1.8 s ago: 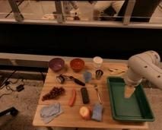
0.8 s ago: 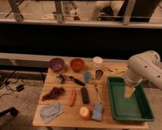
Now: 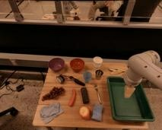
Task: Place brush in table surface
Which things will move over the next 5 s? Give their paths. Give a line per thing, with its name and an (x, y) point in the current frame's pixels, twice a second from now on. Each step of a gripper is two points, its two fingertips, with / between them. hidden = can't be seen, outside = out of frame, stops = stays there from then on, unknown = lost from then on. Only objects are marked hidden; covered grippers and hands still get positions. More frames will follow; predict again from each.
robot's right gripper: (126, 95)/(121, 77) (119, 93)/(115, 76) (111, 91)/(107, 74) (100, 90)/(96, 73) (93, 89)/(89, 73) (93, 90)/(89, 73) (91, 90)/(87, 74) (84, 87)/(80, 72) (81, 85)/(79, 70) (73, 87)/(72, 72) (72, 87)/(70, 72)

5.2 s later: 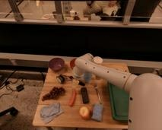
black-handled dish brush: (71, 80) (71, 80) (71, 80) (71, 80) (71, 80) (71, 80) (71, 80) (71, 80) (71, 81) (71, 80) (70, 75)
robot's right gripper: (72, 87)/(71, 73) (71, 87)/(70, 73) (69, 85)/(68, 72) (70, 86)/(68, 73) (70, 84)/(69, 72) (70, 85)/(69, 73) (69, 84)/(68, 75) (68, 81)/(68, 76) (68, 80)/(68, 77) (68, 78)/(68, 75) (67, 73)/(67, 70)

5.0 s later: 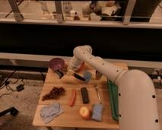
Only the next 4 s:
black-handled dish brush: (70, 75) (69, 74) (68, 72) (69, 75) (68, 77) (68, 79) (69, 79) stops
robot's right gripper: (67, 73)/(67, 70) (67, 70)/(67, 66) (66, 70)/(66, 66) (66, 74)/(66, 70) (65, 75)/(65, 72) (65, 77)/(65, 74) (66, 80)/(65, 72) (66, 82)/(66, 69) (66, 82)/(66, 69)

